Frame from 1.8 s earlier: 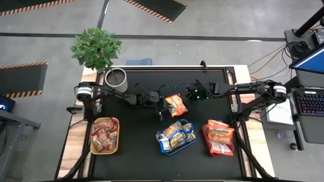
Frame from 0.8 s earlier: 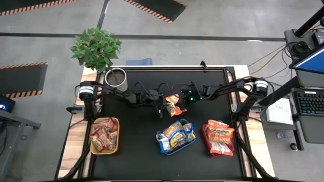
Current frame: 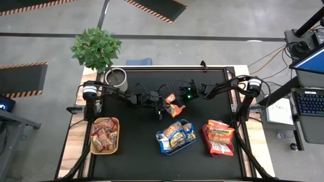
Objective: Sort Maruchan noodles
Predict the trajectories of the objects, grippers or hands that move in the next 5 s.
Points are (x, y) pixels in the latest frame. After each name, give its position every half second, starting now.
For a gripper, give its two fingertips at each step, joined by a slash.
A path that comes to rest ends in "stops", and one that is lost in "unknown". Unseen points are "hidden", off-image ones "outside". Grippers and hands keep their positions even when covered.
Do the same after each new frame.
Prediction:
orange Maruchan noodle packet: (174, 105) (174, 105) (173, 106) (171, 105) (173, 105) (187, 114) (204, 138) (213, 138) (219, 135) stops
left gripper: (170, 105)/(170, 107) (170, 106)/(170, 107) (170, 106)/(169, 108) (163, 103)/(162, 106) (157, 100)/(157, 103) (156, 99)/(156, 102) (158, 105)/(158, 107) (159, 108)/(159, 111) stops
right gripper: (170, 103)/(179, 108) (169, 102)/(179, 108) (169, 101)/(179, 108) (170, 99)/(175, 103) (174, 99)/(175, 101) (188, 108)/(189, 110) (202, 132)/(203, 134) (210, 133)/(211, 134) (214, 130)/(215, 131) (213, 130)/(214, 131) (212, 129)/(214, 128)

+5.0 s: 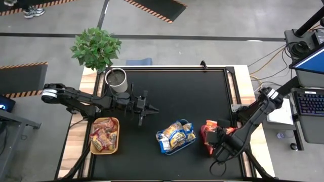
left gripper: (159, 110)/(159, 112) (159, 110)/(158, 112) (158, 110)/(158, 112) (149, 111)/(149, 114) (141, 112)/(140, 115) (132, 111)/(131, 114) (129, 112)/(128, 115) (129, 113)/(128, 115) (129, 109)/(128, 112) (129, 106)/(129, 109) (130, 106)/(130, 109)
right gripper: (212, 129)/(214, 128) (211, 130)/(215, 127) (211, 131)/(217, 126) (207, 124)/(208, 127) (204, 111)/(204, 118) (200, 102)/(200, 109) (200, 102)/(200, 107) (200, 100)/(200, 104) (199, 94)/(199, 98) (201, 88)/(200, 92) (203, 85)/(202, 88)

